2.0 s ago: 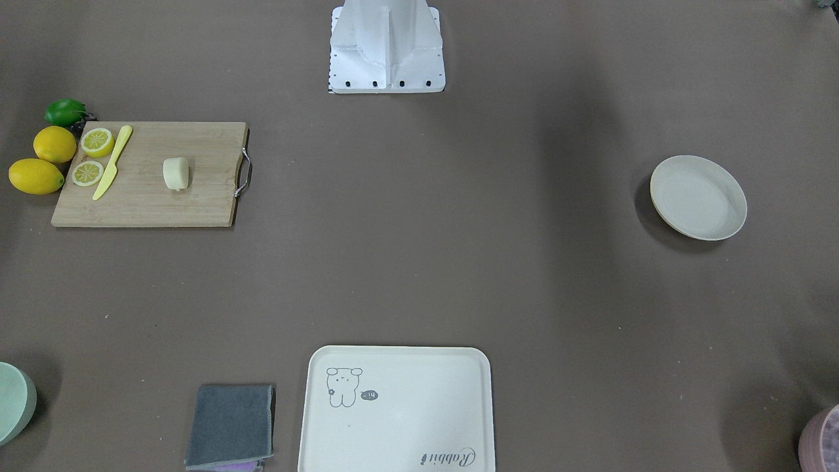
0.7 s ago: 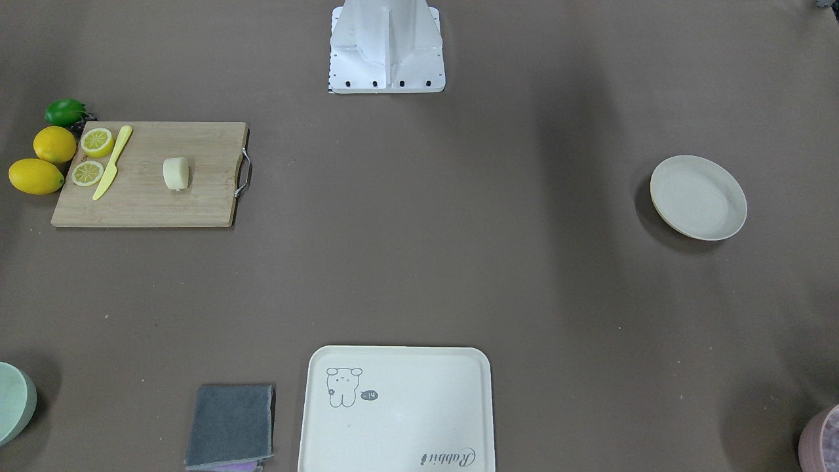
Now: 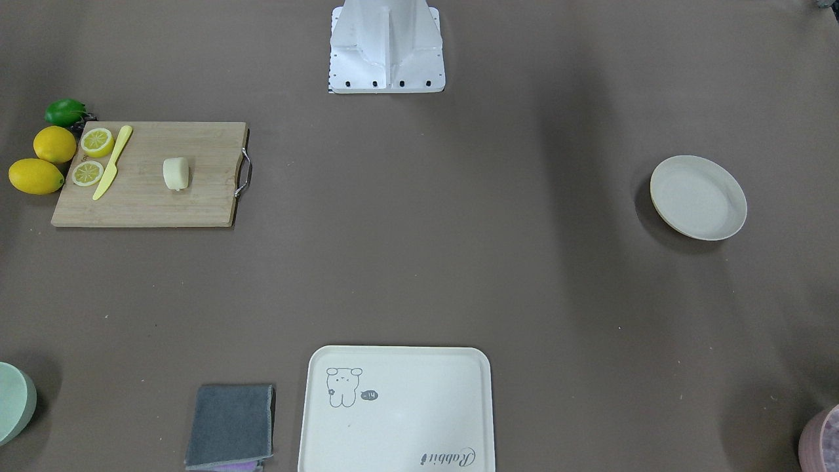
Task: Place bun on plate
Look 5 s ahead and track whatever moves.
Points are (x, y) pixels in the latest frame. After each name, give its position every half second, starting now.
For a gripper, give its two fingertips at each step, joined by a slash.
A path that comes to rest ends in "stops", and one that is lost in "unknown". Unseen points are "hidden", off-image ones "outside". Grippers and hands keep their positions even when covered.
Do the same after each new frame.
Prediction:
round cream plate: (699, 198) (699, 198) (699, 198) (699, 198) (699, 198) (699, 198) (699, 198) (697, 198) (697, 198) (694, 199) (679, 206)
robot's left gripper: outside outside outside/(833, 119) outside/(801, 146) (818, 181)/(775, 172) (794, 204)/(753, 199) (773, 210)/(736, 204) (748, 206)/(733, 203) (743, 202)/(734, 200) (741, 201)/(738, 200) (728, 207)/(727, 206)

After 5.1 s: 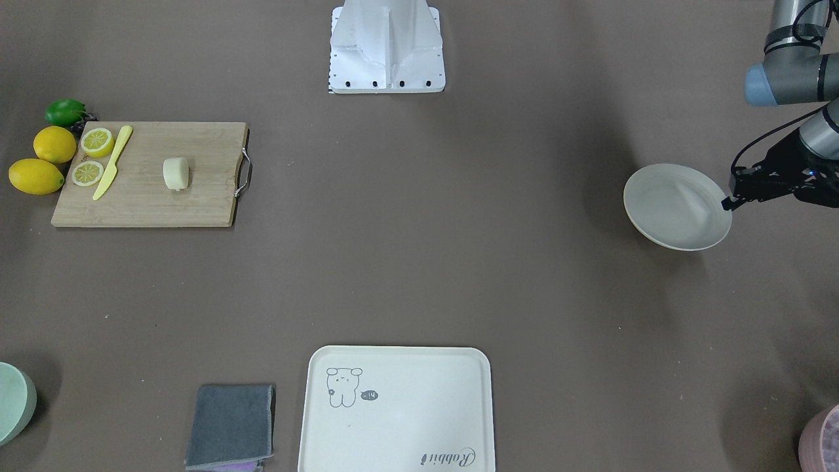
round cream plate: (678, 207) (576, 213) (473, 220) (398, 224) stops
small white bun: (176, 173) (176, 173) (176, 173) (176, 173) (176, 173) (176, 173) (176, 173) (177, 173) (183, 172) (190, 170) (260, 189)
robot's left gripper: (724, 208)/(723, 208) (617, 215)/(615, 215) (486, 218)/(484, 218) (446, 217)/(444, 216) (452, 214)/(426, 213) (462, 212)/(420, 211) (463, 212)/(421, 211) (463, 211)/(422, 211) (463, 211)/(422, 211) (462, 207)/(421, 205) (516, 191)/(476, 190)
robot's right gripper: outside outside (16, 174)/outside (91, 174)/(38, 191) (161, 180)/(111, 194) (177, 180)/(129, 190) (181, 178)/(137, 187) (193, 177)/(153, 184) (189, 177)/(172, 180) (195, 177)/(190, 178) (270, 198)/(265, 199)

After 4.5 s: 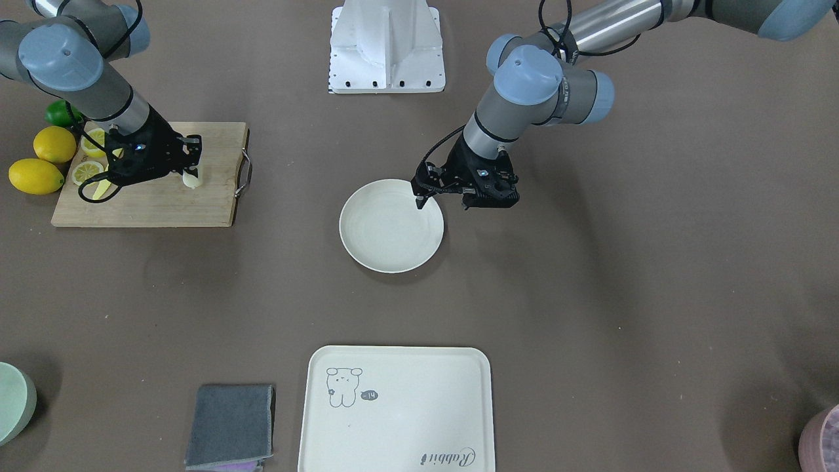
small white bun: (190, 170) (261, 189) (332, 208) (386, 222) (392, 223) (398, 224) stops
robot's left gripper: (462, 206)/(421, 205) (517, 191)/(477, 190) (564, 194)/(526, 195) (584, 186)/(549, 184) (581, 187)/(546, 186) (574, 194)/(539, 193) (571, 195)/(535, 194) (601, 192)/(564, 188) (754, 175)/(713, 165) (823, 144)/(782, 132) outside/(811, 140)
robot's right gripper: (196, 177)/(191, 178) (272, 199)/(267, 200) (360, 227)/(356, 228) (388, 232)/(384, 233) (392, 231)/(383, 232) (405, 227)/(373, 231) (407, 226)/(370, 231) (351, 196)/(299, 202) (166, 203)/(108, 215) outside outside

